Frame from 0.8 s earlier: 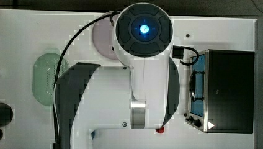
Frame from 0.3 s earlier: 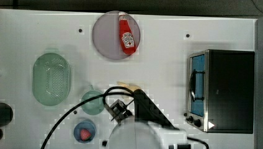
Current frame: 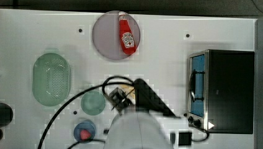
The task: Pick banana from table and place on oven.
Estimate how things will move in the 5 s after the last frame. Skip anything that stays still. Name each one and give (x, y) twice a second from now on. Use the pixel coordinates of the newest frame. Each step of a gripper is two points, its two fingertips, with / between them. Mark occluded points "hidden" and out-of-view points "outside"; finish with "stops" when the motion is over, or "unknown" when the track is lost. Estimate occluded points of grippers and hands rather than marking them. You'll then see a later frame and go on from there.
yellow peeled banana: (129, 90) (129, 90) (129, 90) hidden hidden hidden hidden hidden hidden (224, 88) hidden
gripper: (144, 121)/(123, 97) (145, 93)/(131, 77) (139, 101)/(127, 88) (135, 93)/(123, 81) (131, 93)/(123, 86) (129, 88)/(125, 84) (132, 90)/(126, 85) (143, 78)/(135, 70) (206, 83)/(200, 74) (229, 99)/(223, 93) (247, 96)/(232, 82)

